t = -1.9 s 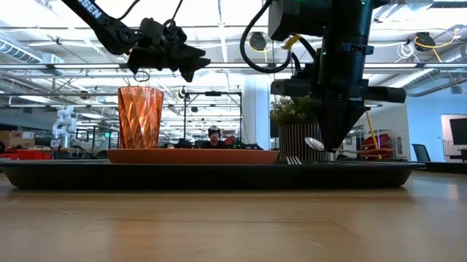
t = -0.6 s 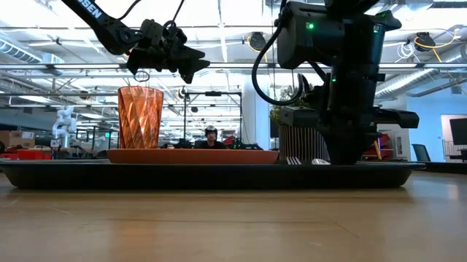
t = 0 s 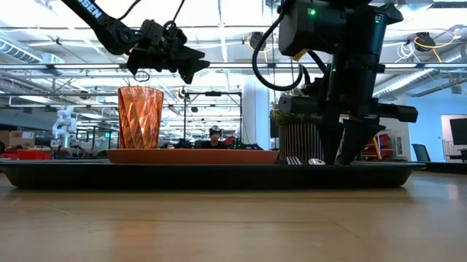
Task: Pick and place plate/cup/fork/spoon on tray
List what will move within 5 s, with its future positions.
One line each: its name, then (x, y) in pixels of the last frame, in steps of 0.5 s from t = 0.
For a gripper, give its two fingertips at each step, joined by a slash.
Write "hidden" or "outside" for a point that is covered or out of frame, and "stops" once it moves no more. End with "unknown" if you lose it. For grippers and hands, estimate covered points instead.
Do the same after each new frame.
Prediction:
robot's left gripper: (210, 63)/(205, 56) (210, 63)/(205, 56) (211, 55)/(203, 46) (210, 41)/(197, 32) (205, 65)/(204, 58) (130, 93)/(126, 89) (33, 139)/(23, 140) (10, 130)/outside outside (1, 194)/outside (37, 118)/outside
robot's right gripper: (332, 164)/(344, 165) (342, 162)/(355, 162) (294, 89)/(304, 94) (319, 113)/(327, 116) (344, 125)/(350, 126) (356, 128)/(361, 128) (360, 129)/(365, 130) (365, 129)/(369, 131) (366, 128)/(370, 131) (364, 127)/(369, 130) (357, 115)/(360, 118)

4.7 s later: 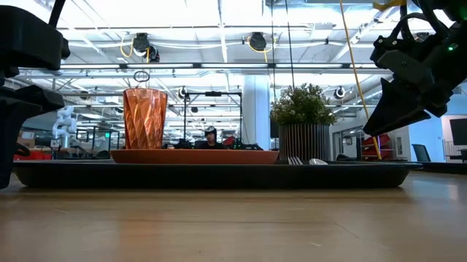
robot's left gripper: outside (90, 36)/(67, 21) (107, 18)/(97, 7) (128, 36)/(113, 23) (143, 62)/(132, 52) (152, 43)/(144, 33) (142, 56)/(133, 47) (125, 65)/(119, 58) (116, 82)/(116, 81) (92, 74)/(92, 74) (106, 63)/(106, 63)
robot's right gripper: (364, 127)/(369, 130) (350, 83)/(349, 87) (357, 28)/(355, 34) (374, 36)/(369, 44) (375, 58)/(369, 65) (380, 72)/(375, 76) (378, 75)/(374, 78) (374, 82)/(371, 85) (373, 80)/(370, 83) (383, 67)/(383, 67) (380, 76)/(380, 76)

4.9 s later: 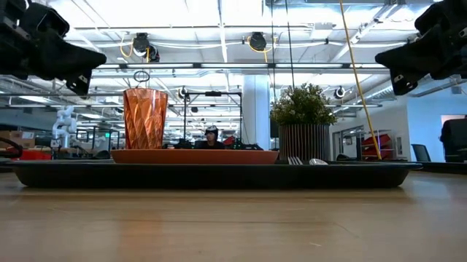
robot's left gripper: (105, 60)/(105, 60) (97, 67)/(96, 66) stops
robot's right gripper: (380, 72)/(380, 72) (384, 70)/(384, 70) (397, 52)/(397, 52) (398, 63)/(398, 63) (407, 60)/(407, 60) (408, 60)/(408, 60) (409, 65)/(409, 65) stops

